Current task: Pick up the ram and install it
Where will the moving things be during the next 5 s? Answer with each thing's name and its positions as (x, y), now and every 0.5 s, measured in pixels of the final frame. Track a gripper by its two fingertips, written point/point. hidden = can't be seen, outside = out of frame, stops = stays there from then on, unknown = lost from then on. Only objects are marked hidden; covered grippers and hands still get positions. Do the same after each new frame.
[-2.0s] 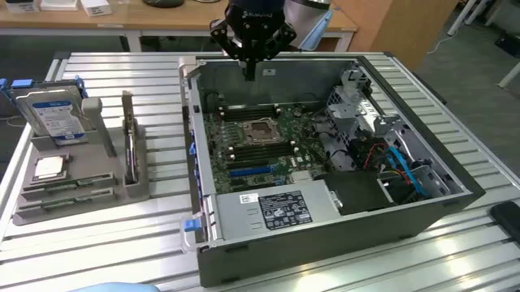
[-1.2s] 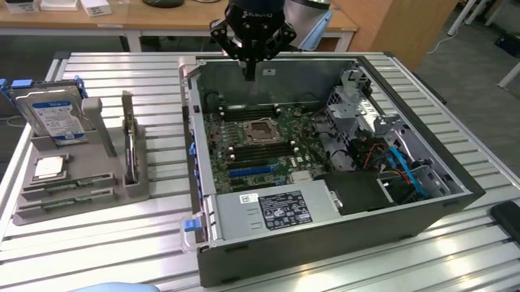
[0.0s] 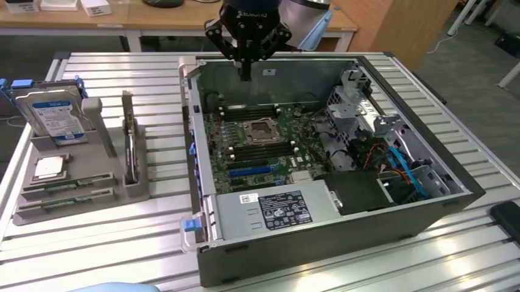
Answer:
gripper: (245, 78)/(245, 78) (237, 78)/(237, 78) (226, 79)/(226, 79) (214, 80)/(214, 80) (202, 81)/(202, 81) (192, 81)/(192, 81) (188, 81)/(188, 81) (188, 81)/(187, 81) (185, 82)/(185, 82) (179, 82)/(178, 82) (170, 82)/(170, 82)

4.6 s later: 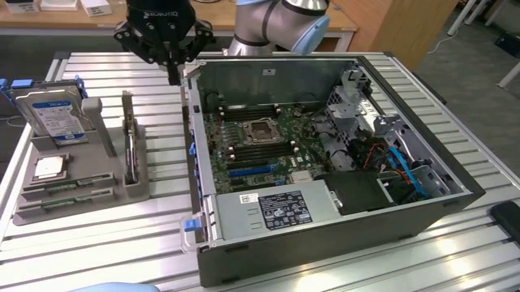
gripper: (177, 82)/(177, 82) (168, 82)/(168, 82) (158, 83)/(158, 83) (146, 83)/(146, 83) (134, 84)/(134, 84) (123, 84)/(122, 84) (112, 85)/(112, 85) (101, 85)/(101, 85) (91, 86)/(91, 86) (81, 86)/(81, 86) (70, 87)/(70, 87)

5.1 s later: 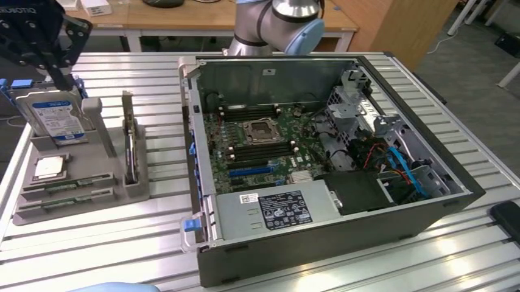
gripper: (68, 87)/(68, 87) (58, 87)/(58, 87) (49, 88)/(48, 88) (39, 88)/(39, 88) (30, 89)/(29, 89) (24, 89)/(24, 89) (24, 89)/(24, 89) (24, 89)/(24, 89) (22, 89)/(22, 89) (17, 91)/(17, 91) (17, 94)/(17, 94)

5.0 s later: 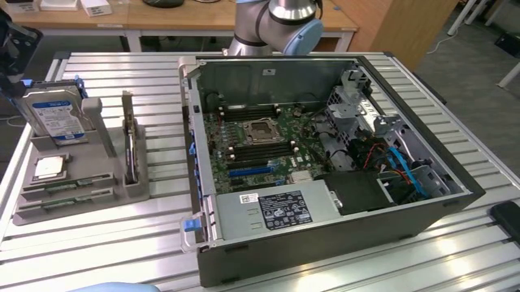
gripper: (17, 94)/(17, 94) (20, 98)/(19, 98) (22, 102)/(22, 102) (25, 107)/(25, 107) (27, 111)/(27, 111) (30, 116)/(30, 116) (33, 120)/(33, 120) (36, 124)/(36, 124) (38, 128)/(38, 128) stops

